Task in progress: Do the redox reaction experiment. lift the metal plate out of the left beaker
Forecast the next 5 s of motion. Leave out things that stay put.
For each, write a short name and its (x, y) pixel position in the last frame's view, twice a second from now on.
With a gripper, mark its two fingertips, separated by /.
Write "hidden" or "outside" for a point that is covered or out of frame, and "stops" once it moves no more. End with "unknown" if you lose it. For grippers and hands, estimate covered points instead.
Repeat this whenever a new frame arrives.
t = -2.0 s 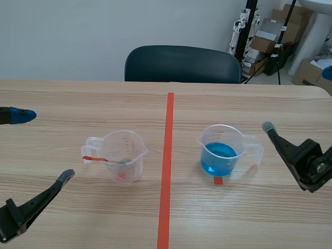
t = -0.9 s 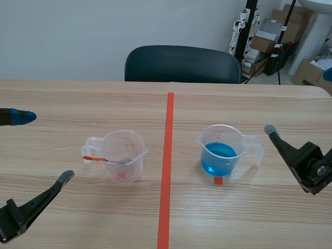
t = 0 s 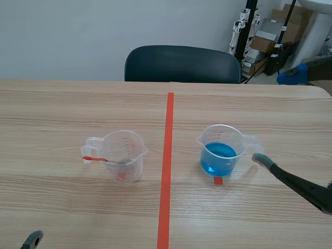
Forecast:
robot's left gripper: outside/(30, 227) outside/(42, 242) (20, 203)/(64, 222) (12, 207)/(58, 234) (4, 240)/outside (4, 224)/(53, 248) (11, 212)/(59, 235) stops
robot's right gripper: (262, 153)/(285, 79) (275, 153)/(286, 71) (262, 163)/(277, 79) (219, 162)/(233, 87) (187, 173)/(198, 111) (157, 174)/(166, 117) (126, 178)/(133, 121) (107, 186)/(114, 128) (109, 173)/(113, 139) (110, 169)/(113, 143) (110, 159)/(111, 152)

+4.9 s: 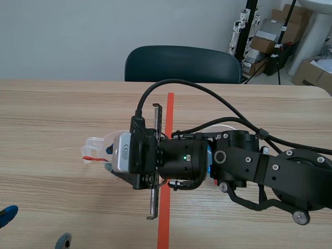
metal plate with red tab: (110, 161) (109, 157) (110, 149) (121, 133) (115, 127) (114, 110) (113, 92) (112, 78) stops
robot's right gripper: (110, 162)/(111, 150) (109, 153)/(110, 152) (110, 143)/(111, 142) (125, 118)/(125, 117) (118, 103)/(118, 102) (113, 55)/(113, 54) (113, 45)/(114, 44) stops

